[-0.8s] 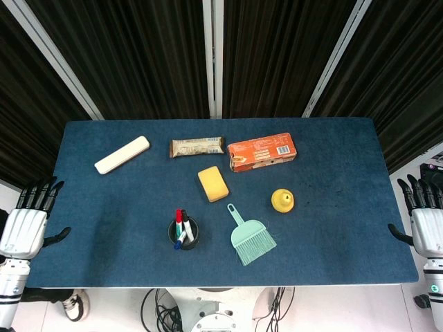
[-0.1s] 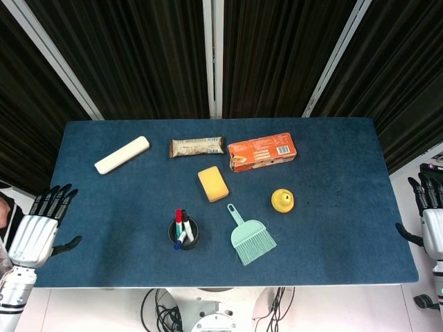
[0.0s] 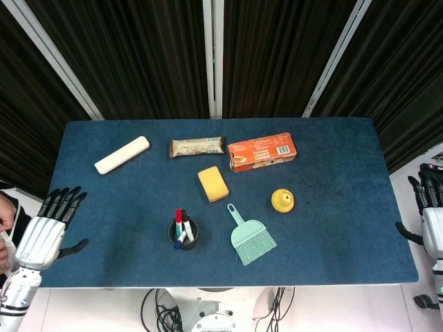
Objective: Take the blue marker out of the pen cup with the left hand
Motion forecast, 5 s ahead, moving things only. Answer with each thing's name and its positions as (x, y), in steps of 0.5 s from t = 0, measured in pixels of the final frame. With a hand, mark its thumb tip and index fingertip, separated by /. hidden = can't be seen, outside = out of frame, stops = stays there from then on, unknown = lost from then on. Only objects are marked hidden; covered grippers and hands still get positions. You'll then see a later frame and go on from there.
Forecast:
blue-capped marker: (181, 240) (181, 240) hidden (181, 240) hidden hidden (181, 240) hidden hidden (180, 243) (167, 222)
left robot hand: (87, 241)/(86, 193) (133, 261)/(149, 221) (163, 264)/(180, 237) (174, 258)/(189, 239) (177, 253)/(187, 240) (179, 250)/(186, 241) (179, 247)/(185, 240) (179, 245)/(183, 240) (181, 246)/(185, 241) (182, 247)/(185, 241) (171, 223)/(166, 216)

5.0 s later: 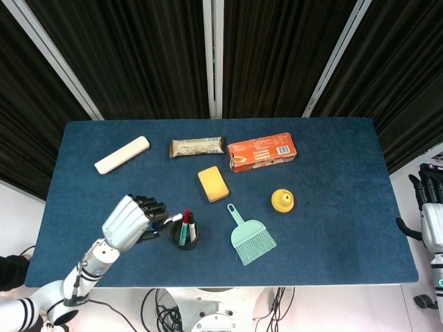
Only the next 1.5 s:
blue-capped marker: (167, 222) (143, 197) (145, 199) (141, 199)
left robot hand: (171, 223)/(166, 216) (150, 194)/(141, 196) (147, 190)/(149, 176) (110, 191)/(107, 145)

